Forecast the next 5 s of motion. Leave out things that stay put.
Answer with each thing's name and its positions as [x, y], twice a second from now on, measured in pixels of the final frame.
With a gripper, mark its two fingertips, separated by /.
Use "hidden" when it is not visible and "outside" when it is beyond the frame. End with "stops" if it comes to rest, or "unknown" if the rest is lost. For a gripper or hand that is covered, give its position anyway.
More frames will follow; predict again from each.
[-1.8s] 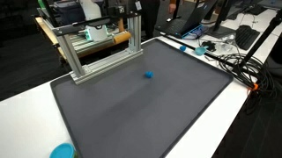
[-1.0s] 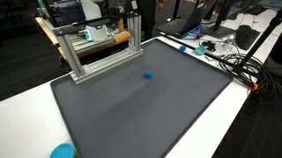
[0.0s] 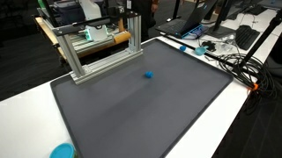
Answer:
gripper: outside [106, 1]/[124, 0] [108, 2]/[125, 1] [113, 5]/[129, 4] [114, 7]/[129, 6] [112, 9]/[127, 8] [111, 11]/[125, 9] [115, 12]/[125, 11] stops

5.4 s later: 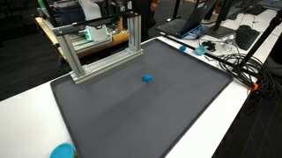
wooden roller: [120, 34] [120, 33] [119, 33] [126, 29] [132, 26] [139, 29] [143, 33] [143, 41] [145, 56] [147, 60] [148, 65]
gripper: [116, 11]/[125, 10] [116, 10]/[124, 9] [116, 10]/[124, 10] [116, 11]/[123, 10] outside outside [140, 1]/[149, 1] [136, 11]/[146, 9] [137, 33]/[147, 31] [137, 38]/[147, 37] [144, 45]/[153, 43]

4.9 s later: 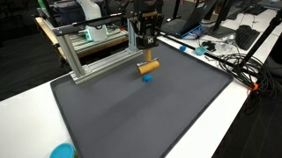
wooden roller: [148, 64] [149, 69] [147, 72] [146, 76] [148, 76] [148, 73] [145, 68] [143, 69] [141, 71] [143, 71] [144, 72]
gripper: [144, 43]/[152, 41] [145, 49]/[153, 47] [143, 52]/[152, 50] [142, 56]/[151, 55] [143, 58]/[152, 57] [147, 45]/[157, 43] [140, 46]/[149, 44] [138, 52]/[147, 50] [139, 53]/[147, 51] [140, 49]/[148, 47] [141, 51]/[150, 48]

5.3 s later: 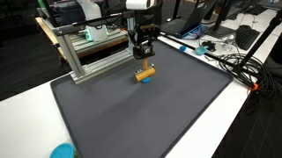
wooden roller: [145, 72] [146, 74] [148, 77] [151, 78] [152, 76] [146, 70] [143, 72] [143, 73] stops
gripper: [141, 53]/[149, 51] [141, 55]/[150, 53] [141, 58]/[150, 56] [142, 60]/[150, 57] [146, 56]/[155, 53] [140, 50]/[148, 47] [137, 52]/[146, 50] [137, 54]/[146, 51] [138, 54]/[146, 52] stops

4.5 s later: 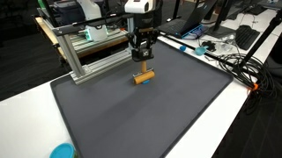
wooden roller: [144, 74] [143, 74] [143, 75] [143, 75] [142, 75] [142, 75] [142, 74] [140, 74] [133, 68] [128, 63] [132, 62]
gripper: [139, 56]/[147, 54] [139, 56]/[147, 54] [139, 56]/[147, 54] [139, 56]/[148, 54] [138, 57]/[147, 55] [138, 57]/[147, 56] [139, 57]/[147, 56] [138, 57]/[147, 56] [134, 56]/[142, 55] [128, 53]/[135, 52] [136, 53]/[143, 51]

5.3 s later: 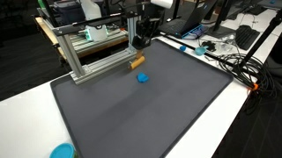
wooden roller: [137, 60] [145, 45] [149, 47] [148, 41] [146, 41] [143, 47] [145, 62] [145, 70] [144, 72] [142, 73] [142, 74]
gripper: [140, 43]/[146, 41] [153, 23]/[155, 21] [157, 25]/[159, 23] [157, 16]/[155, 13] [154, 12]/[148, 7] [151, 19]/[145, 14] [152, 45]/[147, 39] [151, 55]/[146, 50] [149, 55]/[144, 49] [146, 58]/[141, 52] [145, 58]/[140, 53]

